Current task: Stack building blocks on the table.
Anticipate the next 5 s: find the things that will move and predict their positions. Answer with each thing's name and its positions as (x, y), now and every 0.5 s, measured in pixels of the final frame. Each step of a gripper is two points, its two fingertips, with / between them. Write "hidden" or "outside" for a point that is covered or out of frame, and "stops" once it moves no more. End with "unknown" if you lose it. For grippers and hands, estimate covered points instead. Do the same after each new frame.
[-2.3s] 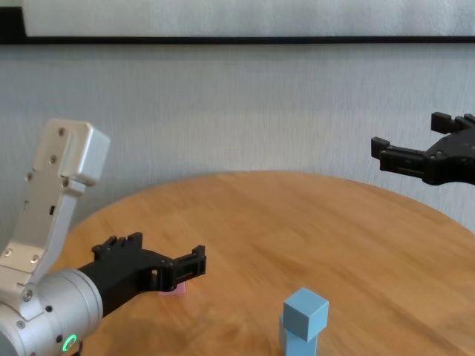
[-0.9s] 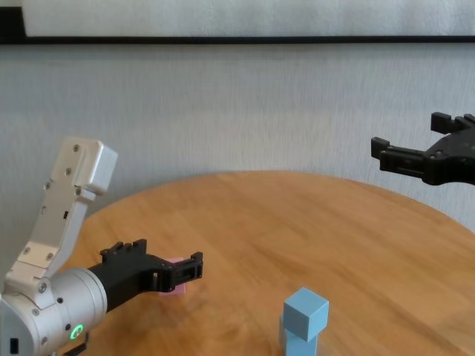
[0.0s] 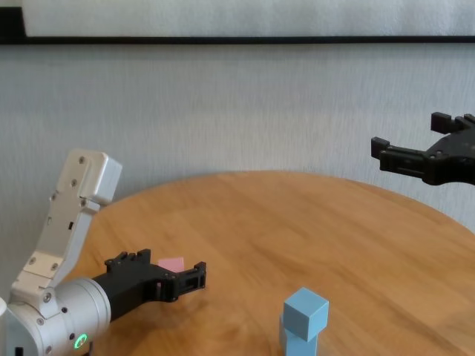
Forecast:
pink cube: (171, 276) (171, 276) (171, 276) (171, 276) (171, 276) (168, 274) (168, 274) (170, 268) (183, 250) (221, 241) (283, 252)
robot's left gripper: (144, 251)/(195, 262) (143, 252)/(194, 264) (143, 251)/(194, 263) (144, 251)/(193, 263) (149, 252)/(188, 261) (154, 253)/(183, 260) (154, 253)/(182, 260) (157, 243)/(185, 251) (179, 215)/(205, 228) (235, 206)/(259, 224) (287, 221)/(309, 241)

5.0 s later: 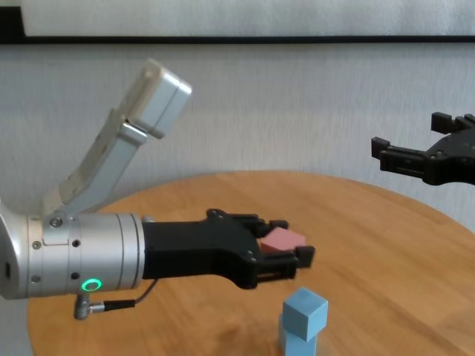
pink cube: (283, 252) (290, 263) (297, 273) (300, 277) (303, 279) (305, 281) (305, 283) (304, 284) stops
robot's left gripper: (287, 221)/(309, 241) (302, 238)/(323, 261) (305, 243)/(325, 265) (312, 242)/(333, 265) (312, 245)/(333, 267) (312, 250)/(332, 273) (311, 254)/(331, 278) (311, 253)/(332, 278) (308, 236)/(338, 270) (271, 172)/(314, 204) (207, 142)/(256, 163)
robot's right gripper: (370, 143)/(424, 121) (370, 143)/(424, 121) (370, 143)/(424, 121) (370, 143)/(424, 121) (370, 143)/(424, 121) (370, 143)/(424, 121) (370, 143)/(424, 121) (370, 143)/(424, 121) (370, 143)/(424, 121) (371, 136)/(426, 114) (368, 113)/(427, 94)

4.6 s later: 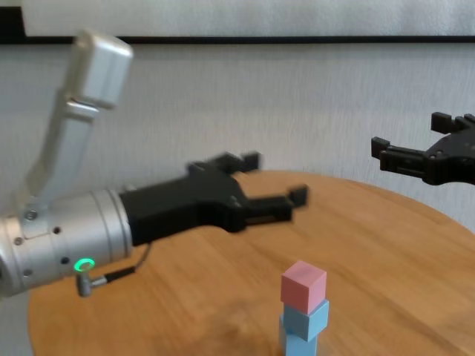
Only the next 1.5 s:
robot's left gripper: (258, 161)/(302, 190) (198, 142)/(248, 162) (169, 144)/(221, 164) (159, 146)/(211, 166)
robot's right gripper: (371, 131)/(426, 110) (367, 112)/(427, 93) (371, 130)/(431, 109) (375, 138)/(434, 115)

